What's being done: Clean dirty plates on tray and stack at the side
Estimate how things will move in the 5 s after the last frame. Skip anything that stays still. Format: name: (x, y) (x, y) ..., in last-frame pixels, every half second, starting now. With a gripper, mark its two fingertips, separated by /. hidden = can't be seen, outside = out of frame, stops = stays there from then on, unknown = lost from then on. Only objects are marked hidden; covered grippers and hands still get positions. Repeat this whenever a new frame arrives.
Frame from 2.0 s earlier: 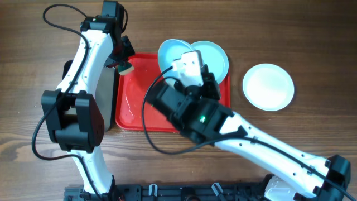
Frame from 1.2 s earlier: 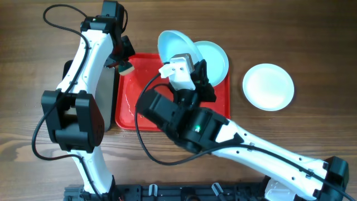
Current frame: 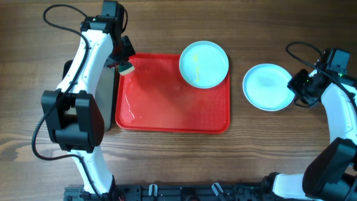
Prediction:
pale turquoise plate: (204, 64) (204, 64) (196, 74) (181, 100) (179, 92) (176, 85) (171, 82) (166, 79) (164, 79) (162, 80) (164, 82)
green and yellow sponge: (126, 68) (126, 67) (126, 67) (126, 67) (126, 67) (127, 66) (134, 66) (141, 65) (145, 74) (149, 82) (171, 86)
robot's left gripper: (123, 60)/(123, 60) (123, 59)/(123, 59) (123, 59)/(123, 59) (123, 59)/(123, 59) (123, 59)/(123, 59) (123, 58)/(123, 58) (128, 57)/(128, 57) (139, 57)/(139, 57) (155, 78)/(155, 78) (148, 74)/(148, 74) (177, 87)/(177, 87)
robot's right gripper: (291, 85)/(297, 91) (222, 65)/(231, 69) (219, 82)/(219, 83) (201, 103)/(208, 103) (199, 87)/(206, 84) (198, 80)/(198, 80) (191, 80)/(193, 81) (188, 83)/(189, 83) (186, 83)/(186, 83) (185, 86)/(186, 86) (186, 88)/(186, 88)

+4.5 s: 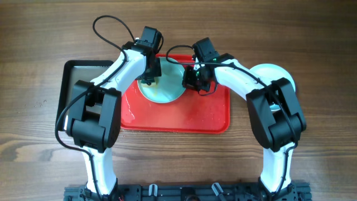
pale turquoise plate: (162, 80) (164, 82) (162, 84) (162, 87) (162, 87) (161, 90) (160, 91) (159, 92) (161, 88) (164, 83) (160, 87)
green and yellow sponge: (149, 82) (171, 86) (160, 86) (172, 97) (163, 84) (168, 100) (157, 100) (146, 100) (167, 98) (172, 84) (156, 86)
robot's left gripper: (148, 74)/(148, 74) (177, 87)/(177, 87) (157, 74)/(157, 74) (174, 92)/(174, 92) (157, 77)/(157, 77) (170, 97)/(170, 97) (165, 79)/(165, 79) (142, 94)/(142, 94) (177, 97)/(177, 97) (172, 73)/(172, 73) (145, 79)/(145, 79)
robot's right gripper: (185, 86)/(186, 86) (186, 88)/(186, 88) (186, 88)/(186, 88) (185, 92)/(185, 92) (185, 92)/(185, 92) (184, 94)/(184, 95) (184, 94)/(184, 94) (183, 94)/(183, 94) (184, 92)/(184, 92) (186, 89)/(186, 89) (182, 92)/(183, 92)

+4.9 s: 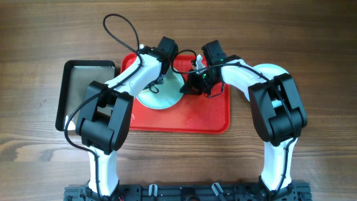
pale turquoise plate: (160, 87) (161, 88) (158, 85) (160, 86) (160, 86) (161, 82) (163, 81) (169, 80) (185, 68) (192, 58) (193, 53)
green and yellow sponge: (152, 84) (175, 96) (143, 93) (163, 92) (159, 89) (158, 83) (171, 78) (157, 70) (143, 63) (144, 67) (144, 67)
robot's left gripper: (140, 80)/(140, 80) (179, 93)/(179, 93) (145, 88)/(145, 88) (168, 68)/(168, 68) (167, 90)/(167, 91) (145, 68)/(145, 68) (183, 81)/(183, 81) (141, 52)/(141, 52) (144, 61)/(144, 61) (144, 65)/(144, 65) (144, 64)/(144, 64)
robot's right gripper: (182, 91)/(183, 92) (183, 92)/(184, 92) (182, 92)/(182, 92) (183, 91)/(184, 91) (182, 93)/(182, 93) (181, 92)/(182, 92) (184, 92)/(184, 92) (188, 94)/(189, 94) (215, 71)/(215, 71) (214, 66)/(214, 66) (212, 55)/(212, 55)

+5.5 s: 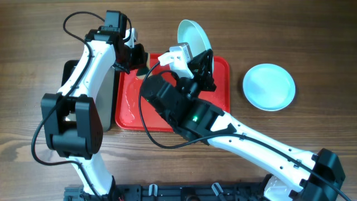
pale turquoise plate: (195, 47) (173, 90) (229, 62) (243, 71) (258, 80) (269, 87) stops
green and yellow sponge: (143, 66) (144, 67) (144, 67) (130, 72) (117, 77) (98, 83) (92, 98) stops
robot's left gripper: (143, 64)/(143, 64) (143, 64)/(143, 64) (143, 64)/(143, 64) (143, 64)/(143, 64) (143, 64)/(143, 64) (93, 74)/(93, 74) (85, 95)/(92, 90) (67, 79)/(88, 65) (61, 74)/(87, 56) stops
robot's right gripper: (210, 51)/(210, 51) (194, 77)/(195, 77) (262, 65)/(262, 65) (293, 97)/(293, 97) (284, 86)/(293, 96) (235, 74)/(251, 81) (222, 79)/(242, 83) (222, 72)/(246, 75) (259, 50)/(296, 55) (277, 70)/(316, 75) (260, 83)/(293, 81)

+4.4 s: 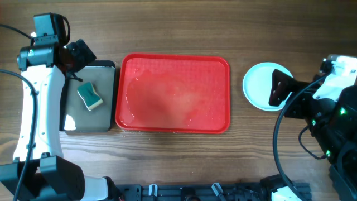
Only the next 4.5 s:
robot's left gripper: (61, 74)/(87, 56) (61, 74)/(87, 56) (61, 74)/(87, 56) (61, 74)/(87, 56) (61, 74)/(87, 56) (49, 64)/(77, 44) (70, 79)/(99, 72) (90, 100)/(120, 102) (94, 105)/(123, 107) (94, 105)/(123, 107)
robot's right gripper: (275, 71)/(314, 76) (265, 73)/(300, 73) (250, 102)/(279, 98) (247, 104)/(275, 101) stops

